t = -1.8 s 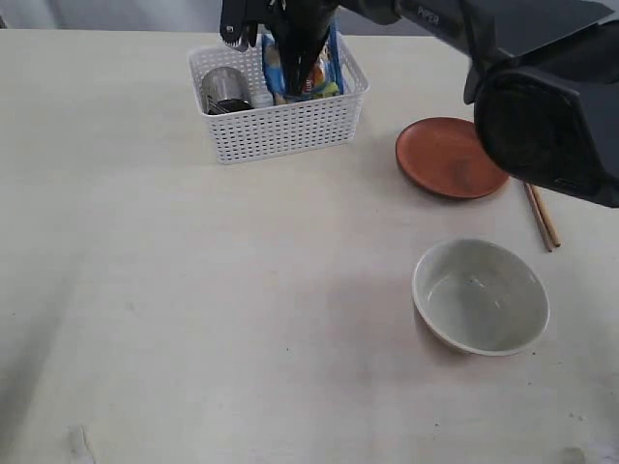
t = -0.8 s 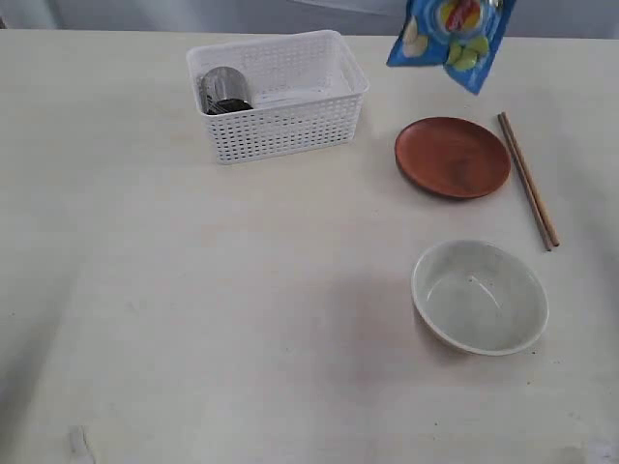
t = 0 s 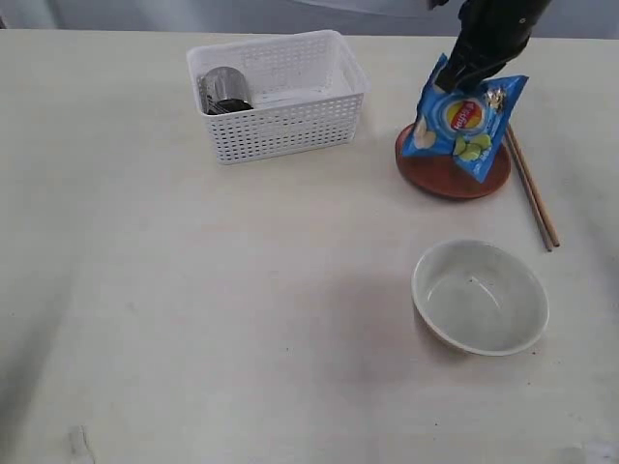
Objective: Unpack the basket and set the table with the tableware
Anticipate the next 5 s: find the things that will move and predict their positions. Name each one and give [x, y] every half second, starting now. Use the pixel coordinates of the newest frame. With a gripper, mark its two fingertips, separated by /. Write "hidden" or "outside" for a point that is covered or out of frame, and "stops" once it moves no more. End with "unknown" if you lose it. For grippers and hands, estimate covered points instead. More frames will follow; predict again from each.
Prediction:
white plastic basket: [278, 97] [278, 97] [278, 97] [278, 97] [277, 100] [275, 114] [273, 129] [256, 158] [238, 183] stops
blue chip bag: [462, 118] [457, 135] [449, 128] stops
steel cup: [226, 94] [226, 94] [226, 94] [226, 94] [229, 96] [245, 109] [261, 122] [251, 153] [213, 180] [202, 180] [207, 180]
robot's right gripper: [459, 89]/[460, 89] [448, 110]/[464, 94] [453, 62]/[482, 37] [460, 112]/[461, 111] [361, 56]/[384, 20] [301, 135]/[308, 92] [300, 134]/[300, 132] [271, 205]/[271, 203] [234, 213]/[236, 173] [183, 175]/[190, 136] [188, 187]/[225, 148]

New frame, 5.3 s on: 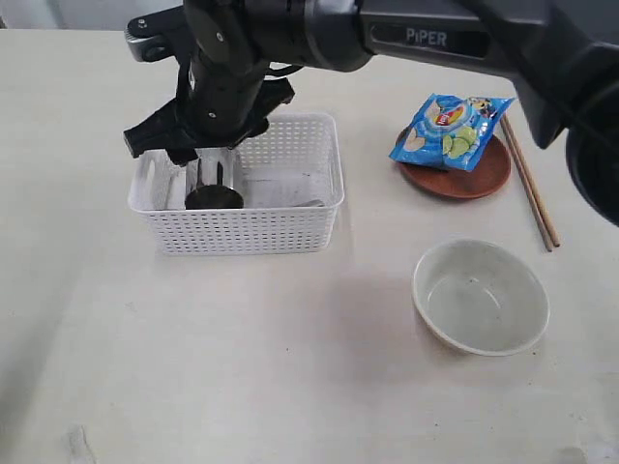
white plastic basket: [238, 183] [238, 183] [238, 183] [238, 183] [238, 183] [238, 183] [238, 183] [238, 183] [213, 194] [203, 199] [202, 199]
steel cup: [214, 180] [230, 180] [236, 180] [239, 174] [273, 146] [300, 117] [374, 65] [370, 94] [336, 130] [343, 131] [341, 139]
steel fork: [250, 217] [250, 217] [250, 217] [250, 217] [250, 217] [250, 217] [250, 217] [250, 217] [227, 227] [218, 231] [218, 231]
robot's right gripper: [179, 159]/[228, 141] [174, 168]/[238, 149] [191, 169]/[276, 143] [209, 186]/[266, 170] [225, 145]/[280, 115] [247, 118]/[301, 87] [329, 31]/[389, 19] [332, 87]/[382, 84] [297, 114]/[346, 106] [307, 124]/[355, 112] [306, 126]/[354, 116]

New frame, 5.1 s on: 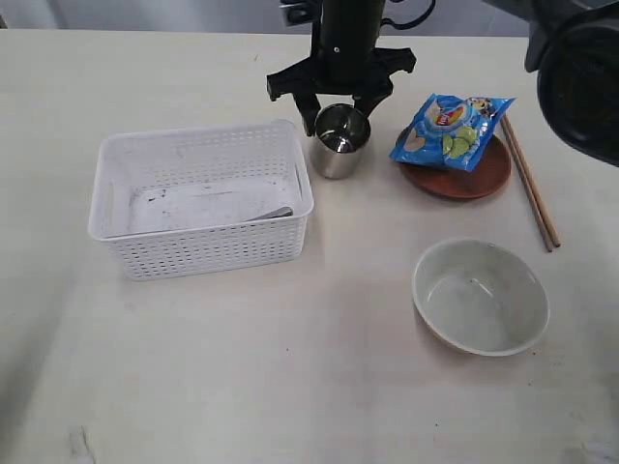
white plastic basket: [202, 199] [202, 199] [202, 199] [202, 199] [202, 199] [202, 199] [205, 199] [209, 195] [178, 172] stops
steel fork: [218, 231] [218, 231] [218, 231] [218, 231] [218, 231] [218, 231] [218, 231] hidden [187, 184] stops
robot's right gripper: [307, 131]/[356, 121] [313, 135]/[360, 123] [288, 59]/[345, 45] [208, 143]/[239, 119] [183, 192]/[208, 161] [174, 197]/[197, 166] [211, 232]/[227, 200] [193, 179]/[193, 179] [155, 110]/[155, 110] [186, 163]/[216, 143] [195, 195]/[208, 172]

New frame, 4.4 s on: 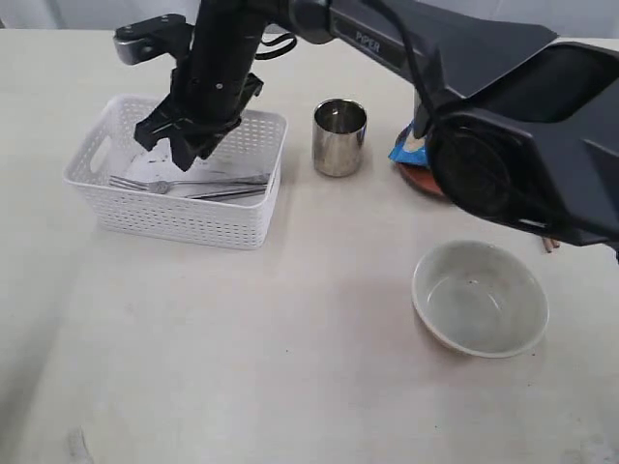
white plastic basket: [178, 172] [176, 172] [173, 171] [172, 171] [172, 174] [176, 177] [187, 183] [195, 177] [203, 168] stops
steel table knife: [193, 197] [192, 197] [190, 196] [190, 196] [188, 198] [189, 199] [193, 197] [199, 189] [206, 179] stops
steel fork: [187, 184] [185, 184] [183, 184] [182, 184] [181, 186] [183, 188] [190, 188] [198, 180] [205, 170] stops
robot's right gripper: [173, 164]/[196, 152] [194, 192]/[209, 171] [193, 196]/[203, 171] [190, 157]/[197, 145] [226, 226]/[237, 197] [206, 237]/[219, 202] [153, 195]/[153, 195] [184, 170]/[206, 163] [167, 152]/[202, 143] [187, 124]/[204, 106] [210, 179]/[219, 160]

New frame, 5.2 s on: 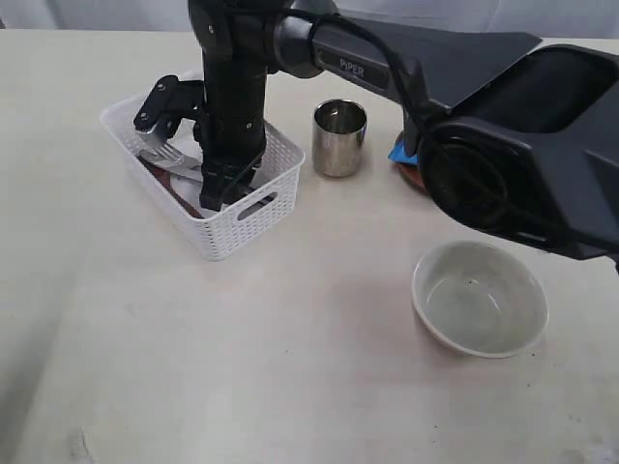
white plastic basket: [203, 167] [207, 165] [214, 162] [210, 159] [206, 156] stops
steel table knife: [206, 178] [210, 176] [217, 169] [277, 152] [338, 135] [292, 290] [284, 295] [279, 300] [283, 306] stops
brown wooden spoon: [180, 198] [189, 193] [208, 189] [209, 183] [210, 176] stops
robot's right gripper: [227, 203]/[235, 183] [215, 203]/[234, 162] [228, 184]/[230, 180] [220, 114]/[223, 109] [308, 127]/[313, 123] [277, 269]/[285, 269] [277, 293]/[283, 296] [270, 302]/[276, 303] [257, 295]/[302, 303] [261, 150]/[305, 145] [166, 96]/[201, 89]

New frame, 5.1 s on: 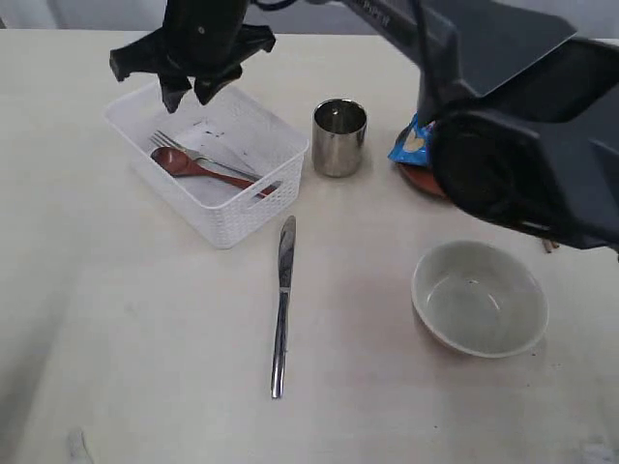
brown wooden spoon: [211, 173] [211, 173] [215, 168] [237, 139] [279, 88] [347, 106] [437, 185] [527, 263] [534, 298] [524, 303] [522, 303]
robot's right gripper: [165, 107]/[198, 100] [193, 150]/[217, 134] [212, 181]/[236, 155] [218, 169]/[222, 164] [192, 33]/[199, 28] [434, 153]/[440, 146] outside [561, 296]/[560, 287] [560, 301]/[559, 281] [592, 301]/[605, 249] [596, 194]/outside

